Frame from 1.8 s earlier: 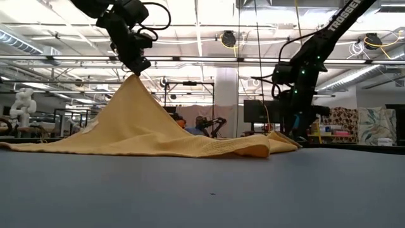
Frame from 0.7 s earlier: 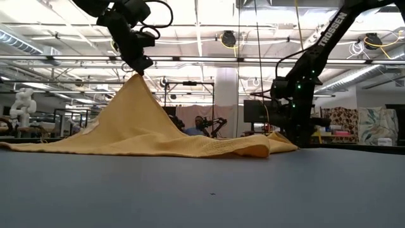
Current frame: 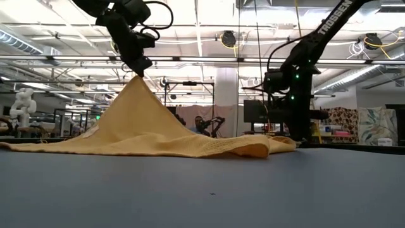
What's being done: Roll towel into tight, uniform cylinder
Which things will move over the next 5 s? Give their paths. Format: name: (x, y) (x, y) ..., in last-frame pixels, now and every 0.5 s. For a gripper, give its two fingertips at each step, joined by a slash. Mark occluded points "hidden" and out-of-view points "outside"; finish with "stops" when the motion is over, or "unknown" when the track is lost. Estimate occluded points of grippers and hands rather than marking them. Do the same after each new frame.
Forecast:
yellow towel: (153, 131) (153, 131) (153, 131) (153, 131) (166, 126) (180, 116) (184, 96) (179, 65) (191, 63) (195, 79) (187, 95)
robot's left gripper: (142, 75)/(142, 75) (144, 75)/(144, 75) (144, 75)/(144, 75) (144, 75)/(144, 75) (147, 74)/(147, 74) (148, 45)/(148, 45) outside outside outside (121, 23)/(121, 23) (127, 44)/(127, 44)
robot's right gripper: (294, 145)/(295, 145) (290, 144)/(301, 142) (297, 149)/(308, 147) (300, 152)/(304, 151) (294, 123)/(294, 123) (284, 63)/(284, 63) (276, 24)/(276, 24) outside outside (286, 31)/(286, 31) (269, 60)/(269, 59)

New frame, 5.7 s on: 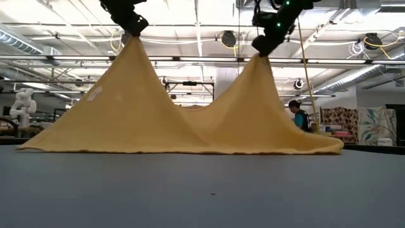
yellow towel: (176, 117) (178, 119) (179, 121) (188, 107) (197, 94) (200, 104) (200, 120) (213, 123) (221, 127) (225, 127) (213, 128)
robot's left gripper: (139, 34)/(139, 34) (134, 43)/(134, 43) (145, 43)/(145, 43) outside outside outside (127, 15)/(127, 15) (128, 35)/(128, 35) (121, 53)/(121, 53) (107, 63)/(107, 63) (83, 58)/(83, 58)
robot's right gripper: (262, 56)/(262, 56) (266, 66)/(266, 66) (263, 73)/(263, 73) (280, 4)/(280, 4) outside (310, 4)/(310, 4) (305, 48)/(305, 48) (294, 47)/(294, 47) (310, 58)/(310, 58) (318, 57)/(318, 57) (346, 70)/(346, 70)

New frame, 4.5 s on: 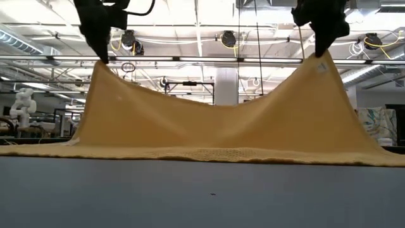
yellow towel: (225, 127) (213, 128) (208, 129) (206, 129) (204, 130) (200, 137) (197, 143) (184, 137) (170, 133) (178, 137) (206, 151)
robot's left gripper: (107, 63)/(107, 63) (83, 58)/(83, 58) (72, 47)/(72, 46) (64, 38)/(64, 38) (47, 45)/(47, 44) (59, 77)/(59, 77) (47, 87)/(47, 86) (34, 64)/(34, 64) (19, 46)/(19, 46) (24, 51)/(23, 49) (29, 60)/(22, 44)
robot's right gripper: (318, 57)/(318, 57) (346, 70)/(346, 70) (365, 71)/(365, 71) (370, 67)/(370, 67) outside (404, 100)/(404, 100) outside outside outside outside outside

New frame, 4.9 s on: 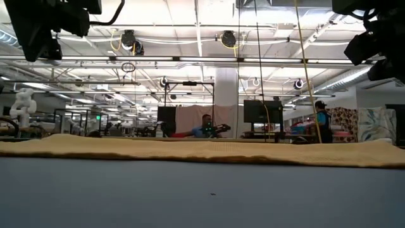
robot's left gripper: (29, 59)/(22, 45) (55, 62)/(51, 47) (142, 83)/(144, 72) (154, 92)/(162, 83) (136, 123)/(145, 118) (130, 147)/(138, 143) (114, 120)/(121, 116) (72, 139)/(78, 138) (76, 125)/(80, 124) (60, 125)/(63, 124) (68, 132)/(72, 133)
robot's right gripper: outside outside (296, 58)/(310, 67) (277, 84)/(285, 92) (307, 124)/(311, 127) (316, 141)/(318, 142) (330, 141)/(330, 141) (352, 154)/(352, 154) (363, 138)/(363, 138) (377, 154)/(377, 154) (320, 125)/(320, 125)

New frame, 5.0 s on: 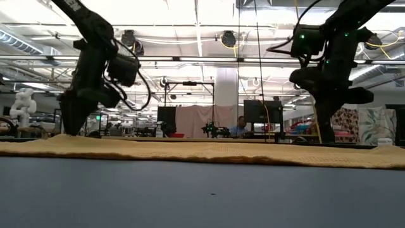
yellow towel: (206, 151) (206, 151) (208, 151) (217, 152) (220, 152) stops
robot's left gripper: (68, 132)/(72, 133) (81, 130)/(87, 131) (78, 134)/(79, 134) (100, 144)/(100, 144) (132, 111)/(133, 111) (123, 105)/(123, 105) (101, 98)/(101, 98) (106, 98)/(106, 98) (148, 67)/(148, 66) (125, 71)/(125, 70) (137, 68)/(137, 68)
robot's right gripper: (320, 125)/(320, 125) (318, 124)/(318, 124) (315, 123)/(315, 123) (315, 121)/(315, 121) (295, 105)/(295, 105) (313, 110)/(315, 111) (338, 132)/(344, 133) (349, 120)/(355, 125) (387, 75)/(386, 89) outside outside

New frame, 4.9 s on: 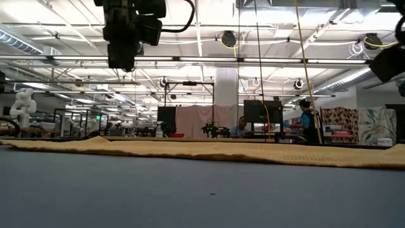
yellow towel: (223, 152) (223, 152) (223, 152) (223, 152) (223, 152) (223, 152) (223, 152) (223, 152) (240, 150) (261, 148) (278, 146)
robot's left gripper: (128, 70)/(128, 70) (145, 54)/(147, 50) (145, 58)/(149, 47) (158, 54)/(163, 42) (155, 53)/(160, 42) (154, 46)/(156, 33) (152, 44)/(155, 31) (151, 49)/(154, 38) (158, 48)/(161, 38) (221, 21)/(227, 8) (333, 4)/outside

